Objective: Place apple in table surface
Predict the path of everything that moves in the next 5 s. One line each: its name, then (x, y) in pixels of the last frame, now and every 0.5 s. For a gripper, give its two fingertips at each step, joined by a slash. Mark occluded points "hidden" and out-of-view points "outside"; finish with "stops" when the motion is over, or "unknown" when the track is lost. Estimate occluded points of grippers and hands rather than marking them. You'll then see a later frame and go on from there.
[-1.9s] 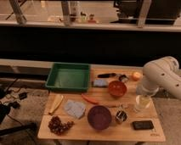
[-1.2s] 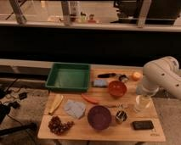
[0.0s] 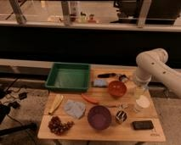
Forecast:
robot's right gripper: (136, 98)/(131, 79) (135, 90)/(131, 73) (135, 86)/(132, 69) (134, 85)/(131, 69) (132, 82)/(129, 66) (130, 80)/(127, 65) (132, 79)/(131, 64) (133, 78)/(133, 64) (133, 80)/(134, 66) (134, 81)/(135, 67) (133, 81)/(134, 68)

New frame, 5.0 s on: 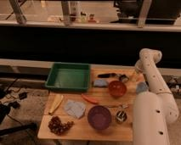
red-yellow apple: (137, 76) (137, 76) (137, 76) (137, 76) (137, 76) (137, 76) (136, 76) (137, 75) (139, 72) (140, 69) (141, 68)
robot's right gripper: (133, 81)/(134, 68) (134, 81)/(136, 68) (134, 82)/(136, 69) (134, 83)/(136, 70) (134, 84)/(136, 71) (134, 83)/(135, 71) (134, 81)/(135, 73) (135, 79)/(136, 70) (137, 75)/(138, 66) (138, 72)/(140, 63) (140, 70)/(142, 60)

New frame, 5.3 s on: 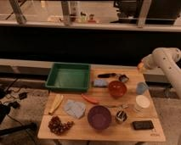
red-yellow apple: (142, 67) (140, 70) (137, 72) (136, 75) (136, 77) stops
robot's right gripper: (140, 70)/(142, 60) (137, 73)/(139, 63) (135, 76)/(136, 67) (134, 78)/(135, 70) (134, 79)/(135, 70) (135, 79)/(136, 70) (135, 79)/(136, 70) (135, 79)/(136, 70) (135, 79)/(136, 70) (135, 79)/(136, 70) (135, 77)/(136, 72)

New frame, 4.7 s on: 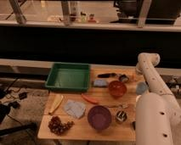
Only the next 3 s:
robot's right gripper: (135, 79)/(136, 70) (135, 78)/(136, 71) (135, 81)/(136, 68) (135, 81)/(136, 68) (135, 81)/(136, 67) (135, 80)/(137, 66) (137, 78)/(140, 65)

